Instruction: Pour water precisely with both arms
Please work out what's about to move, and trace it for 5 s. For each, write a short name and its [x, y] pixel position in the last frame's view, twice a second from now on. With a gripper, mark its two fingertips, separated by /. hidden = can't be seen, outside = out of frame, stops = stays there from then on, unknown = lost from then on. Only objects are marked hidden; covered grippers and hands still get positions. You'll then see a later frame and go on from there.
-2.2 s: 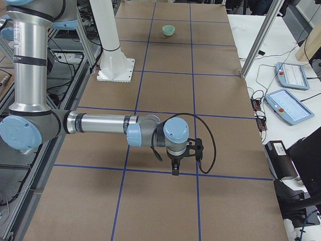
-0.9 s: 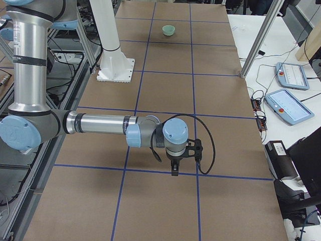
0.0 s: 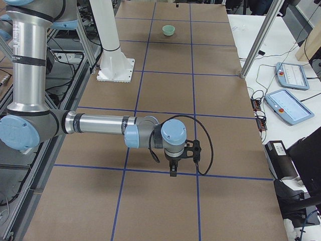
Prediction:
pale green bowl: [169, 30] [169, 30] [169, 30] [169, 30] [169, 30] [170, 30] [173, 25] [177, 26] [182, 39] [187, 53] [188, 62]
robot's left gripper: [177, 4]/[177, 8] [172, 15]/[172, 19] [170, 23]/[170, 27] [169, 26]/[170, 30] [169, 28]/[169, 30] [168, 29]/[168, 29] [168, 26]/[168, 26] [177, 20]/[177, 21] [183, 29]/[184, 29] [184, 49]/[185, 49] [184, 63]/[184, 63]

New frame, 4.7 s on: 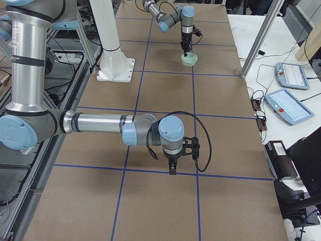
pale green bowl: [189, 59] [187, 65] [185, 70] stops
robot's left gripper: [185, 57]/[185, 57] [183, 65]/[183, 65] [180, 65]/[183, 67] [184, 49]/[190, 52] [182, 40]/[189, 44] [182, 39]/[188, 43] [181, 39]/[187, 42] [177, 33]/[181, 36] [176, 31]/[180, 34] [176, 30]/[179, 34] [174, 27]/[176, 32]
robot's right gripper: [174, 152]/[173, 170] [174, 152]/[174, 170] [174, 152]/[174, 170] [181, 145]/[182, 163] [179, 136]/[179, 153] [167, 126]/[164, 141] [161, 121]/[157, 136] [158, 125]/[154, 139] [159, 121]/[155, 133] [156, 118]/[152, 130] [153, 123]/[150, 135]

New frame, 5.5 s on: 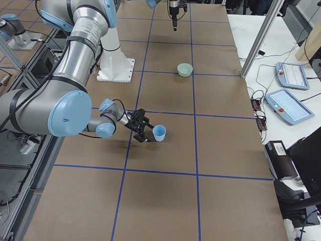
robot's right gripper: [153, 129]/[151, 141] [153, 127]/[151, 140] [153, 127]/[151, 139] [153, 128]/[152, 140] [154, 129]/[153, 141] [155, 133]/[154, 145] [157, 132]/[156, 143] [161, 130]/[160, 141] [163, 130]/[162, 140] [165, 130]/[164, 140] [165, 132]/[164, 143]

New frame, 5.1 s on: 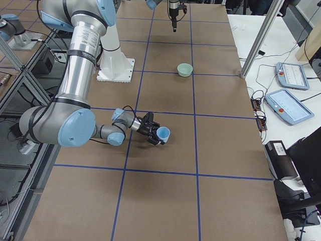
light blue cup: [163, 135] [166, 131] [169, 125] [178, 100] [184, 79] [184, 69] [181, 68] [179, 67] stops
robot's left gripper: [173, 28]/[174, 33] [173, 28]/[174, 33] [173, 27]/[174, 32] [174, 26]/[174, 31] [177, 20]/[176, 25] [181, 13]/[179, 19] stops
robot's right gripper: [165, 133]/[165, 143] [167, 133]/[166, 142] [171, 125]/[171, 134] [179, 100]/[183, 108] [182, 78]/[188, 84] [181, 69]/[186, 74] [175, 65]/[180, 70] [174, 64]/[180, 69] [175, 66]/[181, 70] stops

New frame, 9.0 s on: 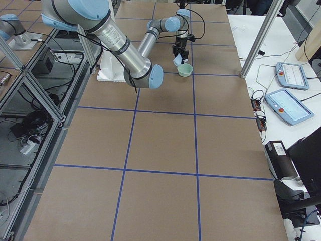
light blue cup: [179, 60] [185, 63] [192, 67] [195, 76] [192, 98] [190, 121] [186, 131] [184, 134] [183, 137] [182, 140] [181, 141]
robot's right gripper: [176, 61]/[182, 64] [186, 56]/[191, 61] [193, 61]/[197, 67] [195, 77]/[196, 84] [195, 102]/[194, 111] [193, 126]/[192, 135] [189, 131]/[188, 140] [187, 135]/[186, 145] [186, 138]/[186, 147] [185, 139]/[185, 148] [184, 139]/[183, 148]

